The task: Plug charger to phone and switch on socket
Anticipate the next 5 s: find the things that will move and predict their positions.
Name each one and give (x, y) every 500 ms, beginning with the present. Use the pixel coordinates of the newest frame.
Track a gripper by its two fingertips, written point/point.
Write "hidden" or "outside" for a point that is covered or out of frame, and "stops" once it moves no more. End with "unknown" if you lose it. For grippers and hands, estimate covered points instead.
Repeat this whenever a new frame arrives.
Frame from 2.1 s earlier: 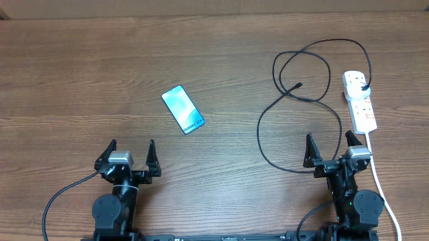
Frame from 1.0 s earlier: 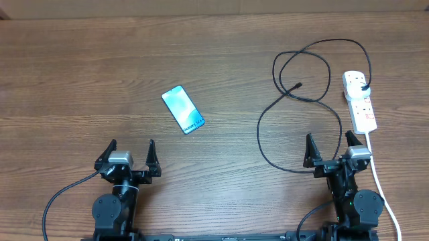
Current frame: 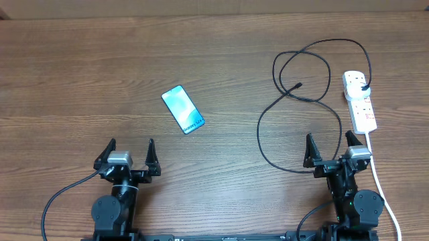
robot's left gripper: (115, 141)/(151, 140) (110, 137)/(147, 137) (103, 125)/(143, 124) (109, 106)/(147, 98) (159, 93)/(189, 87) (159, 90)/(191, 72) (157, 94)/(187, 74) (160, 99)/(188, 81) (168, 108)/(195, 95) (169, 111)/(196, 100) (169, 115)/(196, 105)

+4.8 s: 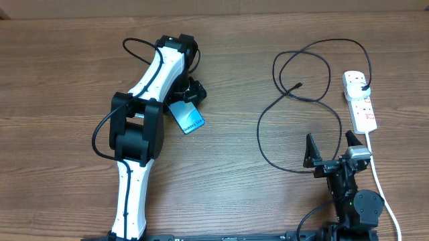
blue-screen smartphone: (183, 110) (183, 110) (183, 110) (184, 109) (185, 108) (187, 107) (187, 106) (186, 107) (186, 107) (194, 109) (204, 111)
robot's left gripper: (170, 115)/(196, 105) (170, 117)/(196, 106) (173, 118)/(199, 105) (176, 116)/(198, 105) (175, 111)/(198, 104) (174, 110)/(201, 101) (174, 110)/(199, 101) (175, 112)/(198, 104) (176, 111)/(197, 104) (177, 117)/(198, 110) (195, 119)/(216, 109)

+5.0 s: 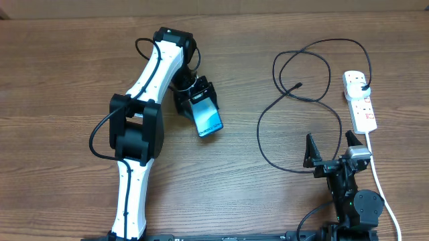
blue-screen smartphone: (204, 111) (221, 107) (228, 105) (229, 105) (229, 105) (229, 105) (229, 105) (229, 105) (231, 104) (232, 102) (233, 99)
robot's left gripper: (195, 119)/(216, 109) (220, 114)/(236, 98) (223, 112)/(238, 96) (223, 112)/(238, 96) (223, 112)/(239, 96) (223, 112)/(239, 95) (223, 112)/(239, 95) (223, 112)/(239, 95) (226, 111)/(240, 93) (227, 108)/(241, 91) (227, 107)/(242, 89)
robot's right gripper: (310, 135)/(347, 132) (297, 142)/(331, 131) (280, 161)/(297, 143) (286, 148)/(299, 139) (283, 122)/(290, 115) (281, 110)/(289, 114) (239, 121)/(265, 125) (230, 111)/(259, 117) (222, 110)/(250, 115) (221, 107)/(239, 110) (224, 106)/(235, 108)

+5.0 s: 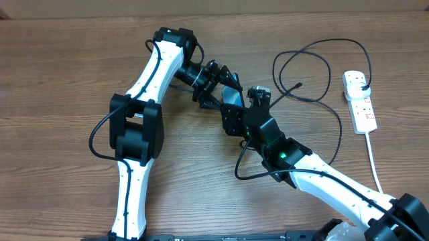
blue-screen smartphone: (233, 99) (233, 98) (235, 98) (235, 98) (232, 99) (247, 92) (258, 93) (266, 97) (275, 101) (256, 102) (237, 102)
robot's left gripper: (227, 107)/(242, 89) (228, 106)/(242, 89) (229, 106)/(243, 89) (229, 106)/(243, 89) (227, 107)/(244, 86) (204, 101)/(217, 76) (155, 88)/(180, 77) (134, 114)/(166, 92) (232, 101)/(241, 77) (237, 111)/(243, 85) (235, 107)/(241, 84)
robot's right gripper: (224, 106)/(235, 108) (227, 103)/(237, 106) (229, 103)/(236, 105) (231, 103)/(235, 105) (234, 103)/(235, 104) (243, 102)/(243, 102) (292, 94)/(292, 94) (284, 100)/(284, 100) (277, 105)/(277, 105) (251, 100)/(251, 100) (240, 106)/(240, 106)

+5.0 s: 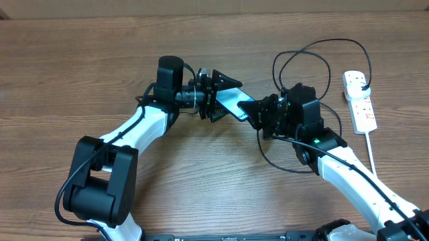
blue-screen smartphone: (237, 102) (234, 102) (232, 101) (230, 99) (221, 114) (219, 122) (219, 123) (219, 123) (219, 123) (218, 122) (218, 115)
black charger cable: (310, 96) (310, 96) (310, 96) (310, 96) (310, 96) (310, 96) (310, 96) (310, 96) (310, 97) (310, 100) (309, 107)
robot's left gripper: (235, 107)/(241, 84) (232, 100)/(235, 85) (232, 98)/(234, 88) (232, 93)/(232, 93) (221, 109)/(221, 108) (218, 118)/(219, 117) (218, 119)/(219, 117) (218, 119)/(219, 117) (218, 119)/(219, 117) (218, 118)/(219, 118) (221, 102)/(221, 101)
robot's right gripper: (240, 106)/(240, 106) (241, 104)/(241, 104) (232, 105)/(232, 105) (233, 102)/(234, 116) (270, 123)/(284, 151) (296, 80)/(316, 99) (285, 81)/(297, 91) (287, 84)/(296, 91) (290, 90)/(296, 95) (289, 90)/(289, 90) (292, 83)/(292, 83)

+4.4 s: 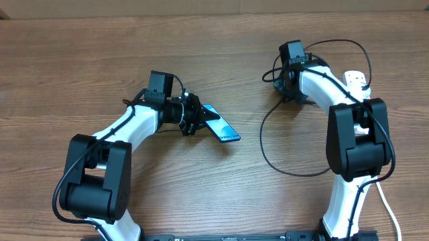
blue-screen smartphone: (219, 123) (218, 116) (218, 110) (218, 104) stops
black charger cable: (310, 99) (310, 105) (309, 112) (308, 116) (304, 114) stops
robot's left gripper: (218, 118)/(219, 118) (222, 103)/(222, 103) (220, 98)/(220, 98) stops
robot's right gripper: (290, 90)/(290, 90) (288, 78)/(288, 78) (278, 130)/(278, 130) (244, 157)/(244, 157) (233, 150)/(233, 150) (232, 151)/(232, 151) (234, 148)/(234, 148) stops

